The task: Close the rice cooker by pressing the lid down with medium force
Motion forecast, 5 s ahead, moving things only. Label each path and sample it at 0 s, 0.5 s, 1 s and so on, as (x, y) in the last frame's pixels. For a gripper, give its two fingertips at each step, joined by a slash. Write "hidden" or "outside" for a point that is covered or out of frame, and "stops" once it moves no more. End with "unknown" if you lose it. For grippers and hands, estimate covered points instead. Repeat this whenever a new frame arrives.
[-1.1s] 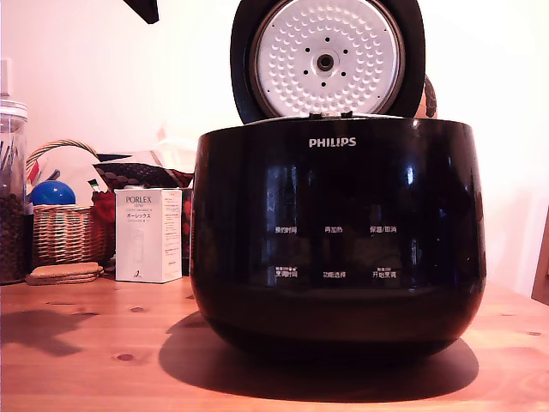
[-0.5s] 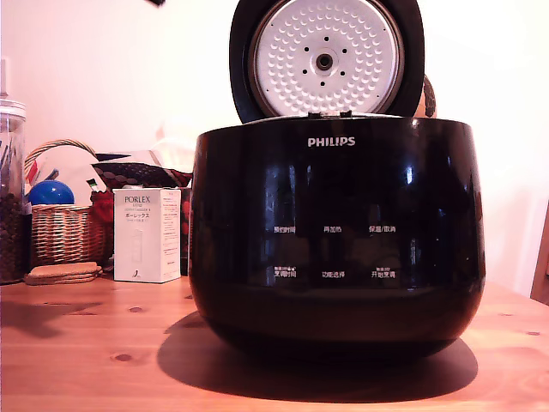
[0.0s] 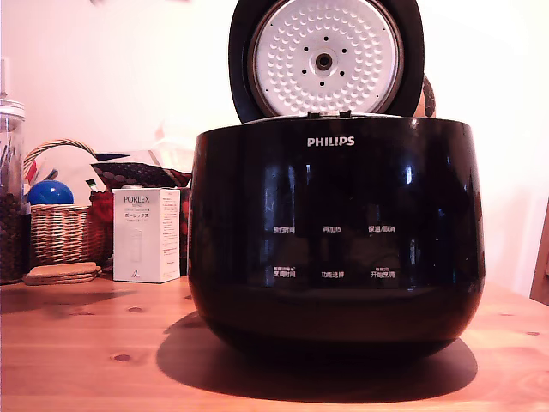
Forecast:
black rice cooker lid: (327, 58) (327, 58) (327, 58) (327, 57) (328, 57) (329, 57) (329, 57) (332, 59) (334, 64) (335, 78) (336, 83)
black robot gripper: outside (226, 13)/(222, 10) (257, 9)/(254, 7) (282, 9)/(278, 7) (295, 16)/(291, 13) (306, 21)/(303, 19) (309, 26)/(305, 23) (312, 35)/(308, 33) (314, 42)/(311, 40) (319, 55)/(316, 52) (323, 61)/(319, 59)

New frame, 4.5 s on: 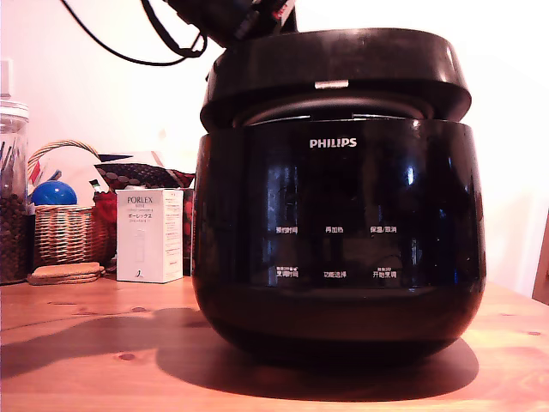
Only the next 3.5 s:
black rice cooker lid: (335, 78) (336, 83) (336, 87) (336, 90) stops
black robot gripper: (319, 55)/(316, 52) (323, 61)/(319, 59) (326, 67)/(323, 64) (326, 72)/(323, 69) (326, 76)/(323, 74) (328, 80)/(324, 77) (289, 78)/(286, 76) (168, 37)/(166, 31)

